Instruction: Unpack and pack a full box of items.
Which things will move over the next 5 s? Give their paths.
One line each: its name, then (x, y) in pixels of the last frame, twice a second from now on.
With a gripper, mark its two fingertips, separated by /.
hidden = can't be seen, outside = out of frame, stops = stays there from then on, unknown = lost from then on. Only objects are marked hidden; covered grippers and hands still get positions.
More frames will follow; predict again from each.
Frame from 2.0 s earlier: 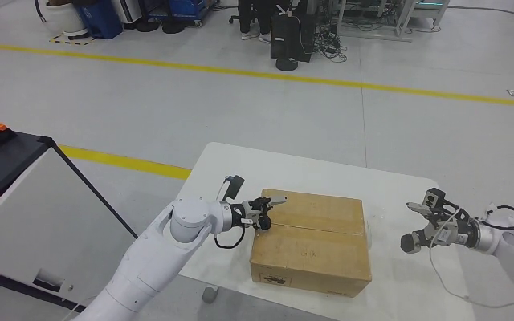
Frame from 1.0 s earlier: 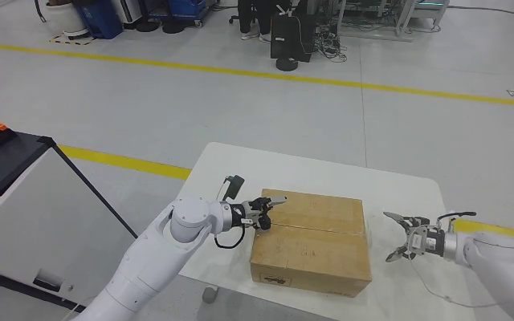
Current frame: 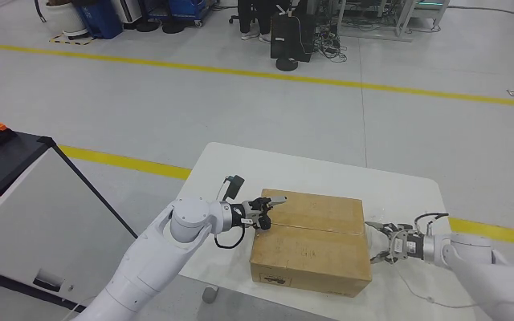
clear packing tape strip: (370, 231) (371, 231) (372, 226) (373, 223) (372, 223) (371, 223) (371, 218) (373, 217) (372, 218) (368, 218) (360, 220)
right gripper: (365, 222)/(370, 262) (372, 239)/(372, 244) (377, 222)/(378, 226) (382, 213)/(383, 217) (380, 215)/(380, 220) (379, 216)/(379, 221) (380, 210)/(380, 215) (383, 207)/(381, 213) (380, 209)/(378, 215) (371, 210)/(370, 216) (355, 212)/(354, 217)

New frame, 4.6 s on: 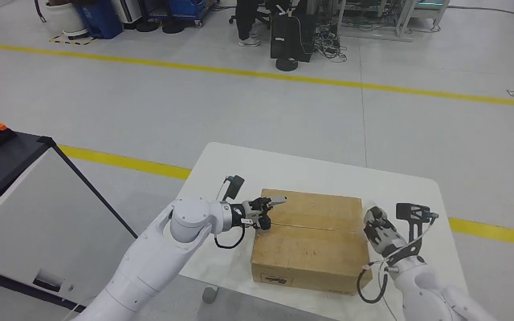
clear packing tape strip: (367, 218) (358, 221) (351, 224) (348, 226) stops
right gripper: (369, 210)/(369, 216) (351, 212)/(351, 217) (343, 215)/(344, 221) (318, 219)/(344, 223) (300, 223)/(341, 223) (286, 226)/(328, 216) (279, 241)/(317, 226) (329, 237)/(361, 231) (375, 230)/(393, 241) (421, 223)/(425, 252) (438, 232)/(437, 272)

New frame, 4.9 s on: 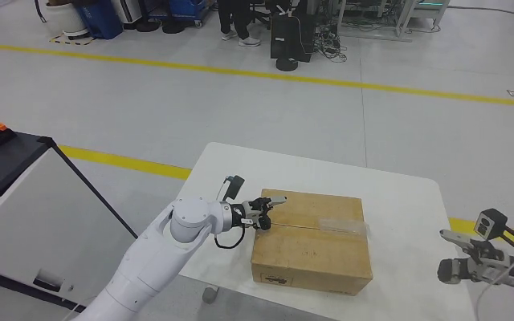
clear packing tape strip: (345, 227) (345, 227) (345, 227) (345, 227) (345, 227) (346, 227) (349, 227) (351, 227) (354, 229) stops
left gripper: (286, 198)/(267, 226) (286, 198)/(267, 226) (286, 198)/(267, 226) (286, 198)/(267, 226) (286, 198)/(267, 226) (286, 198)/(267, 226) (286, 198)/(267, 226) (286, 198)/(267, 226) (285, 196)/(267, 224) (283, 194)/(265, 222) (269, 184)/(252, 213)
right gripper: (440, 232)/(439, 272) (429, 234)/(428, 273) (423, 237)/(422, 275) (412, 233)/(412, 269) (396, 226)/(396, 260) (386, 223)/(385, 253) (386, 228)/(386, 246) (386, 233)/(387, 240) (388, 235)/(389, 239) (391, 236)/(392, 240) (386, 237)/(388, 241)

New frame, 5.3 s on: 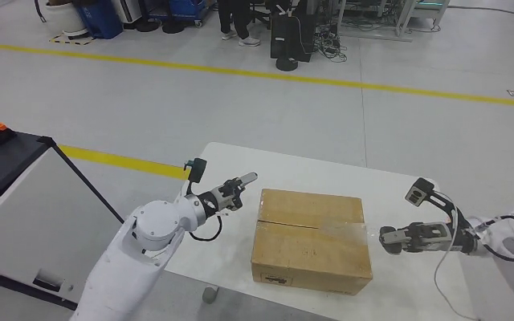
clear packing tape strip: (352, 232) (341, 229) (332, 223) (329, 224) (328, 224) (323, 224) (318, 225) (315, 224) stops
left gripper: (256, 175)/(239, 205) (231, 159)/(216, 189) (221, 153)/(206, 184) stops
right gripper: (380, 238)/(381, 241) (347, 230)/(349, 233) (324, 218)/(326, 221) (318, 217)/(320, 220) (312, 217)/(314, 220) (297, 217)/(299, 220) (282, 215)/(285, 219) (269, 214)/(272, 217) (256, 214)/(259, 217) (250, 221)/(254, 223) (244, 222)/(253, 226)

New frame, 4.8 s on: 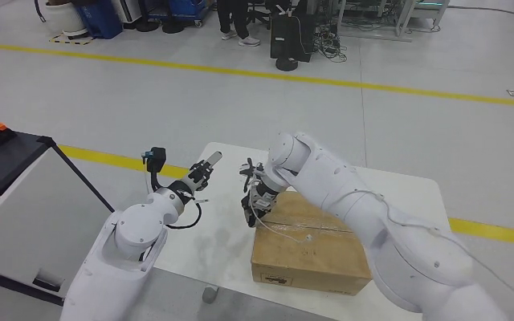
right gripper: (249, 225)/(252, 226) (238, 219)/(255, 226) (217, 203)/(259, 215) (218, 189)/(262, 206) (248, 180)/(287, 206) (266, 174)/(302, 206) (268, 173)/(303, 205) (287, 157)/(316, 195) (319, 137)/(335, 183) (332, 130)/(340, 179) (373, 116)/(360, 162)

